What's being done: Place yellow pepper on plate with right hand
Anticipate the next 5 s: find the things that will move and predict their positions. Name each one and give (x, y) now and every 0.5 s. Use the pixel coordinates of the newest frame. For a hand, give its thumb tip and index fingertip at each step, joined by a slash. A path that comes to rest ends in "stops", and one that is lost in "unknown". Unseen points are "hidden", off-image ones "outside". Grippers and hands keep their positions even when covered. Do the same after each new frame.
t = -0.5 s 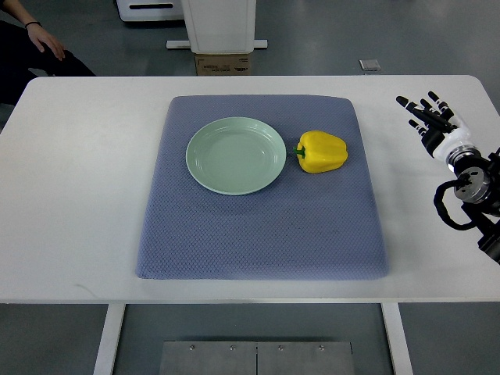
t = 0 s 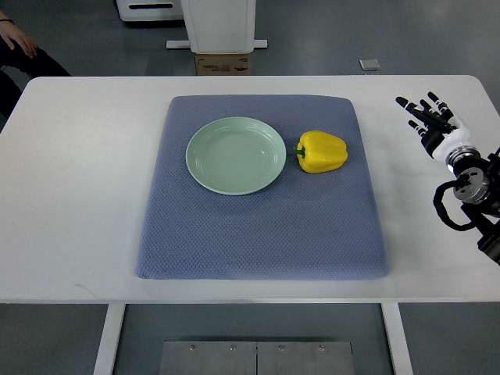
right robot hand: (397, 98)/(429, 93) (398, 98)/(430, 93) (399, 98)/(431, 93) (397, 98)/(430, 93) (392, 97)/(423, 92) (387, 96)/(417, 91) (405, 79)/(434, 72) (400, 75)/(428, 50) (375, 121)/(395, 68) (352, 161)/(352, 95) (330, 173)/(320, 107)
human hand on the left: (12, 49)/(31, 58) outside outside outside outside outside outside outside outside (22, 64)/(34, 70) (26, 64)/(35, 68)

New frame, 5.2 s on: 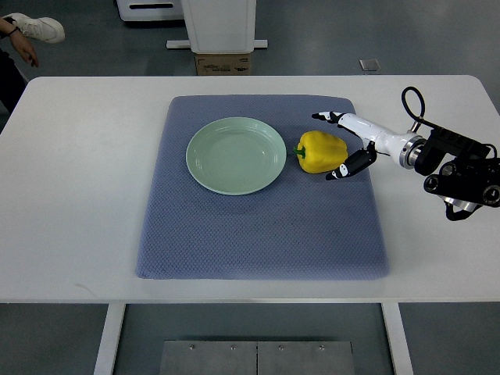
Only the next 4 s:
yellow bell pepper: (321, 152) (320, 151) (320, 151) (320, 147) (295, 130) (256, 136) (235, 149) (228, 152) (230, 152)
right robot hand: (327, 177)/(312, 116) (324, 173)/(311, 122) (322, 169)/(311, 128) (320, 166)/(311, 125) (295, 149)/(286, 107) (257, 156)/(246, 113) (242, 168)/(229, 115) (258, 157)/(250, 88) (284, 134)/(287, 67)

